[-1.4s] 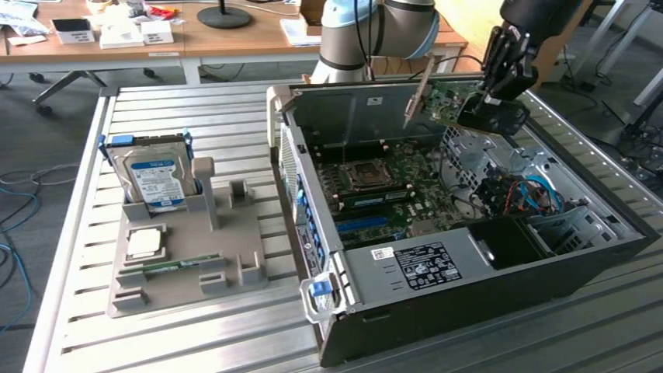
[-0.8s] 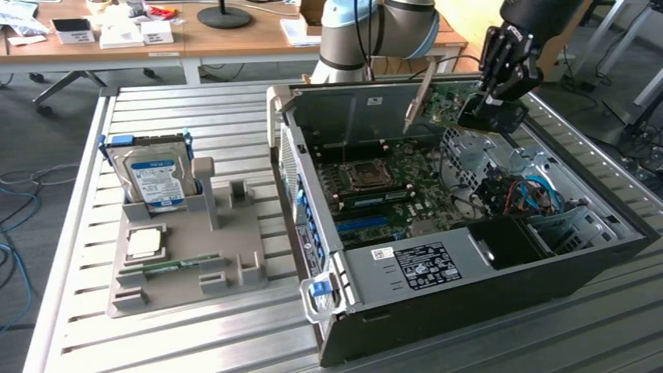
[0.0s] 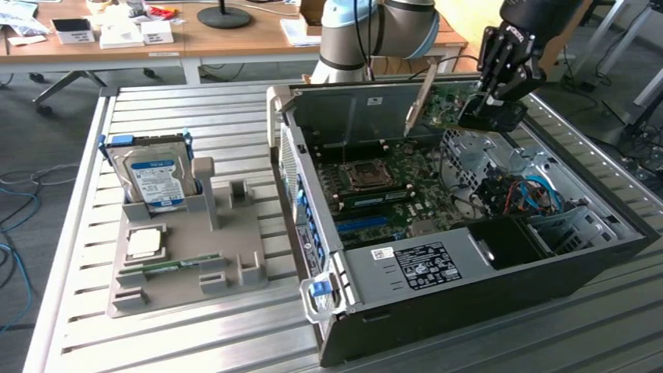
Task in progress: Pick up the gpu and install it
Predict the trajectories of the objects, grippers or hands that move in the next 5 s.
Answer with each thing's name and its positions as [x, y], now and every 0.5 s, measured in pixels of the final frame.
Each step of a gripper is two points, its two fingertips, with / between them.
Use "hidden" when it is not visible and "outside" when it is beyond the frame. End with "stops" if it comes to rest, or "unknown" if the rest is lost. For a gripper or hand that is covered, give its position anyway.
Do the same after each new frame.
green graphics card with black cooler: [467, 108] [467, 108] [467, 109] [466, 110] [466, 110] [465, 111] [461, 114] [456, 116] [453, 117] stops
gripper: [478, 107]/[482, 114] [478, 108]/[482, 115] [477, 108]/[482, 116] [476, 108]/[481, 115] [476, 108]/[481, 116] [476, 109]/[481, 117] [471, 110]/[476, 118] [465, 112]/[470, 120] [463, 113]/[468, 121] stops

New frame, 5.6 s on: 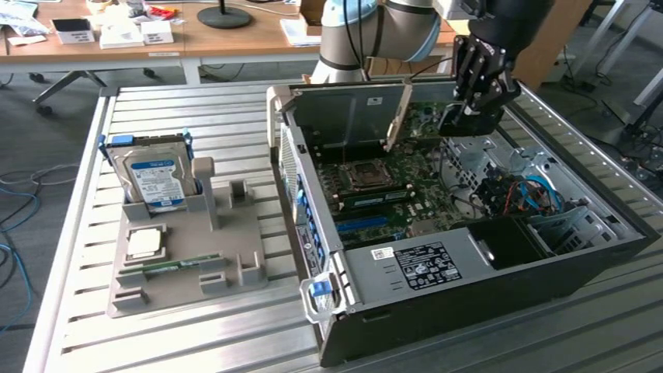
green graphics card with black cooler: [445, 119] [443, 120] [442, 122] [442, 122] [438, 123] [435, 123] [431, 123] [425, 124] [422, 127] [421, 132] [420, 137]
gripper: [456, 115]/[460, 123] [453, 117]/[458, 125] [452, 118]/[457, 126] [452, 118]/[457, 126] [451, 118]/[456, 126] [447, 119]/[452, 127] [441, 120]/[446, 128] [435, 121]/[439, 129] [434, 122]/[438, 130] [433, 128]/[437, 136] [431, 134]/[435, 142]

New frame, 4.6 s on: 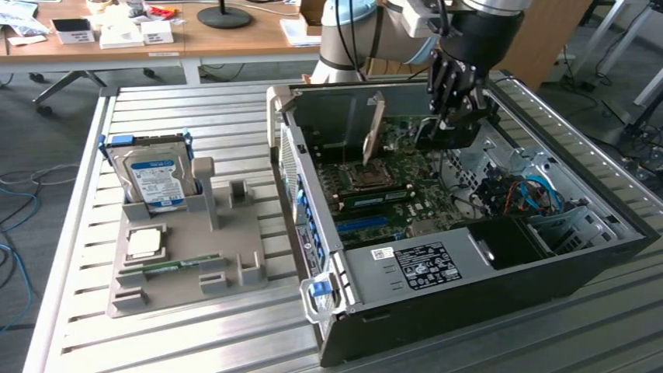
green graphics card with black cooler: [421, 133] [419, 138] [418, 143] [418, 146] [417, 150] [416, 153] [413, 157] [412, 161] [410, 163] [408, 166] [405, 168]
gripper: [432, 129]/[436, 138] [431, 135]/[435, 143] [431, 141]/[435, 149] [431, 147]/[435, 155] [431, 147]/[435, 155] [429, 151]/[433, 159] [426, 155]/[430, 163] [424, 157]/[428, 166] [422, 159]/[427, 168] [421, 161]/[425, 170] [418, 163]/[422, 171]

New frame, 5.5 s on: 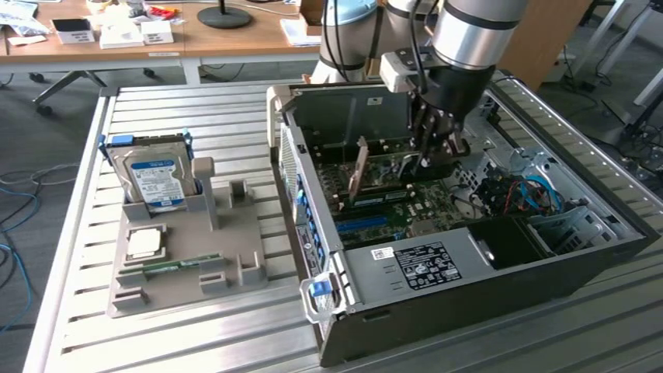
green graphics card with black cooler: [401, 169] [395, 171] [389, 173] [385, 175] [385, 176] [384, 178] [384, 179] [383, 179] [383, 181] stops
gripper: [414, 164]/[418, 172] [406, 166]/[411, 175] [401, 168]/[405, 177] [398, 171]/[402, 179] [397, 172]/[401, 181] [397, 173]/[401, 181] [396, 174]/[400, 183] [396, 175]/[400, 183] [394, 176]/[398, 185] stops

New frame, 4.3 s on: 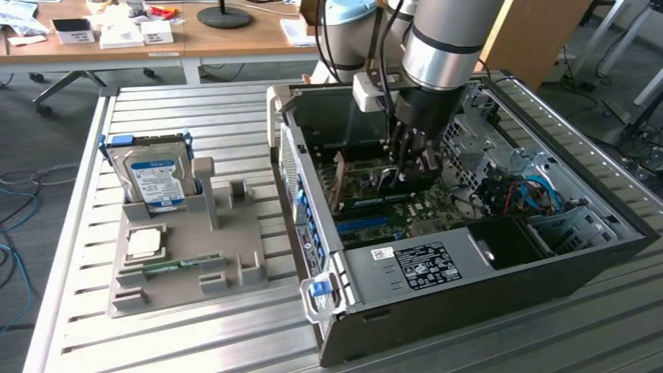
green graphics card with black cooler: [382, 182] [381, 185] [380, 187] [380, 190] [379, 192] [378, 194] stops
gripper: [394, 178]/[398, 186] [393, 179]/[397, 188] [392, 181]/[396, 190] [390, 185]/[394, 194] [389, 187]/[393, 196] [388, 189]/[392, 197] stops

